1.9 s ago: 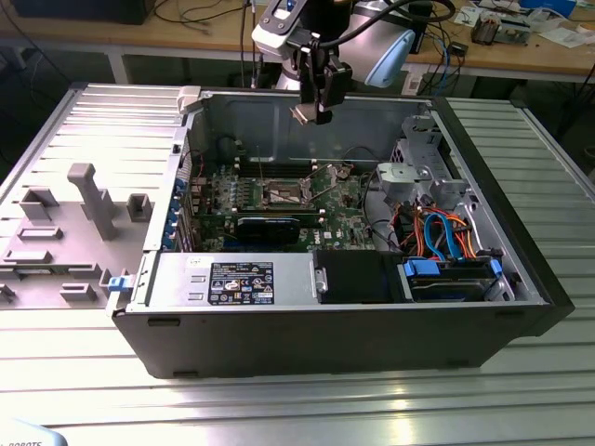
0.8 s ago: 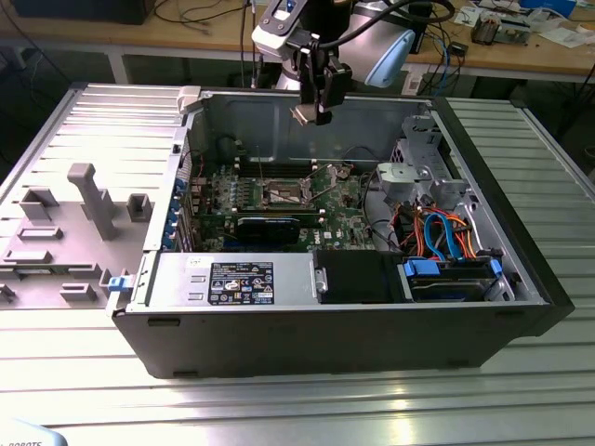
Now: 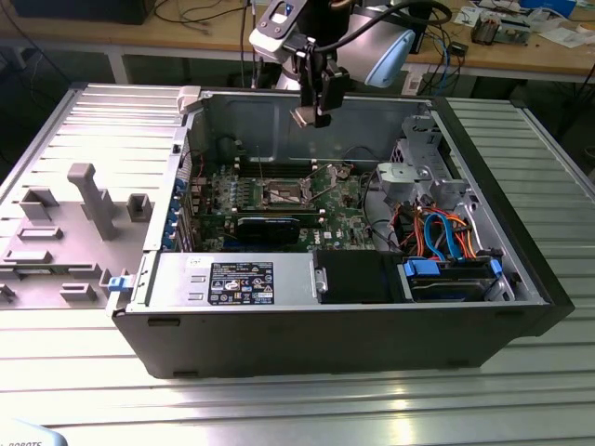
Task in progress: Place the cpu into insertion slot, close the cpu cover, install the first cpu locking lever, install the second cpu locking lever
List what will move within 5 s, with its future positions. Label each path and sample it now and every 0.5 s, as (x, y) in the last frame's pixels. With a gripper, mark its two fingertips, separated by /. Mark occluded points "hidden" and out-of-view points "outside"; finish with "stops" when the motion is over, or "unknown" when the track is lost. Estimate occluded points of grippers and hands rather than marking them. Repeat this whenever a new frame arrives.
silver CPU chip: (310, 115) (310, 115) (310, 117) (310, 120) (310, 126) (311, 130) stops
gripper: (320, 125)/(309, 108) (320, 125)/(309, 108) (320, 125)/(309, 108) (319, 130)/(309, 113) (318, 135)/(310, 117) (317, 141)/(310, 124) stops

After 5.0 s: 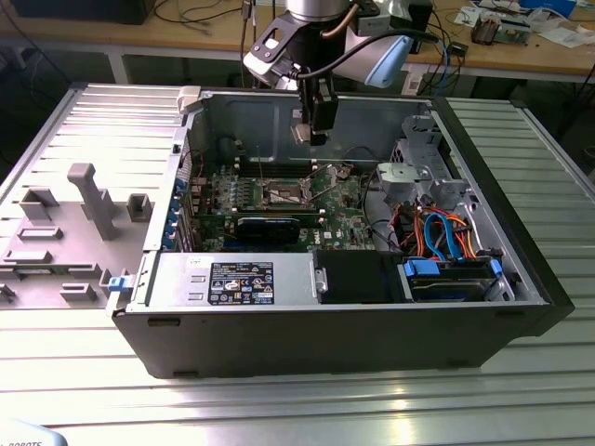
silver CPU chip: (311, 133) (311, 134) (311, 135) (310, 137) (308, 140) (307, 141) (306, 142) (306, 143) (306, 143) (304, 145) (302, 150)
gripper: (316, 143)/(310, 125) (316, 143)/(310, 125) (316, 145)/(309, 128) (316, 147)/(309, 129) (313, 150)/(307, 132) (311, 152)/(306, 135) (311, 153)/(306, 135) (311, 154)/(306, 136) (311, 154)/(306, 136) (309, 155)/(304, 137) (306, 161)/(303, 143)

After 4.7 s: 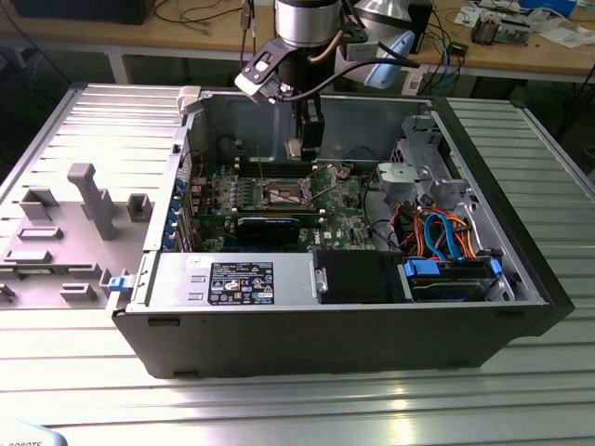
silver CPU chip: (303, 148) (302, 151) (301, 155) (299, 159) (296, 164) (293, 170) (290, 175) (289, 181) (287, 185) stops
gripper: (308, 158)/(303, 140) (306, 162)/(302, 144) (304, 166)/(300, 148) (302, 171)/(299, 153) (298, 175)/(296, 157) (295, 180)/(293, 162) (293, 185)/(292, 167) (292, 191)/(290, 173) (290, 195)/(288, 177) stops

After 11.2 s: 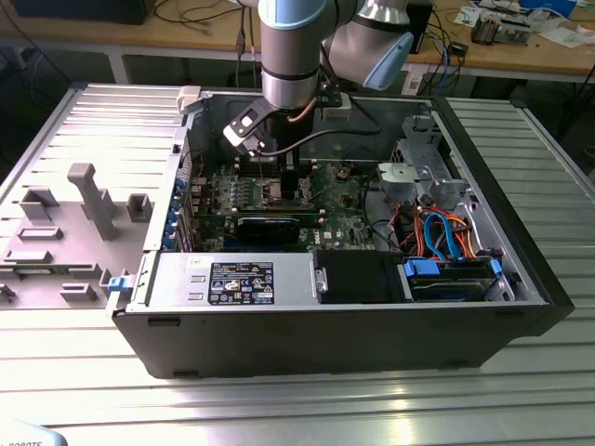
gripper: (287, 197)/(286, 177) (287, 194)/(286, 182) (287, 189)/(287, 187) (287, 188)/(287, 188) (287, 188)/(287, 188) (287, 188)/(287, 188) (287, 188)/(287, 188) (287, 188)/(287, 188) (287, 186)/(287, 186) stops

